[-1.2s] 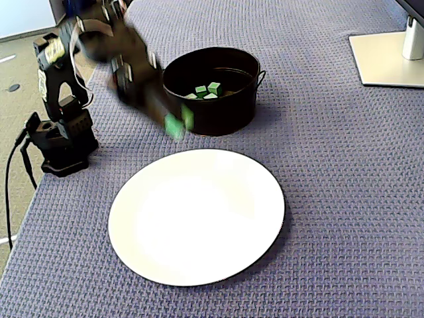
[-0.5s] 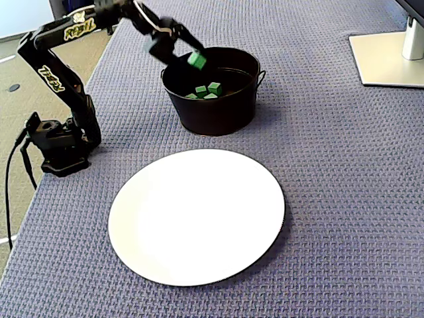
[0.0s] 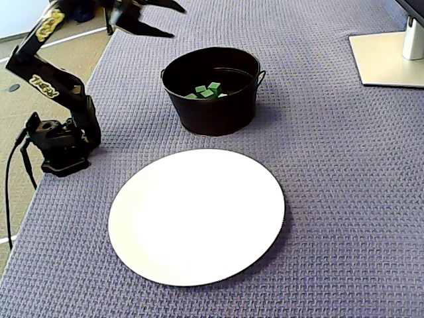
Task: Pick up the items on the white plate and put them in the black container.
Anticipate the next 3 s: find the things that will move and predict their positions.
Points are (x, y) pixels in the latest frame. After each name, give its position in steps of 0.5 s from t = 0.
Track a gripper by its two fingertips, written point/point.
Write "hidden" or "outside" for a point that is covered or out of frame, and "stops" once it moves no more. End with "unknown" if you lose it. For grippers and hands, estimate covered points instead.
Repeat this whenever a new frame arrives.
black robot gripper: (174, 36)/(186, 12) (118, 69)/(120, 49) (130, 124)/(133, 107) (137, 149)/(139, 132) (141, 143)/(143, 126) (143, 140)/(142, 125) (142, 144)/(139, 130)

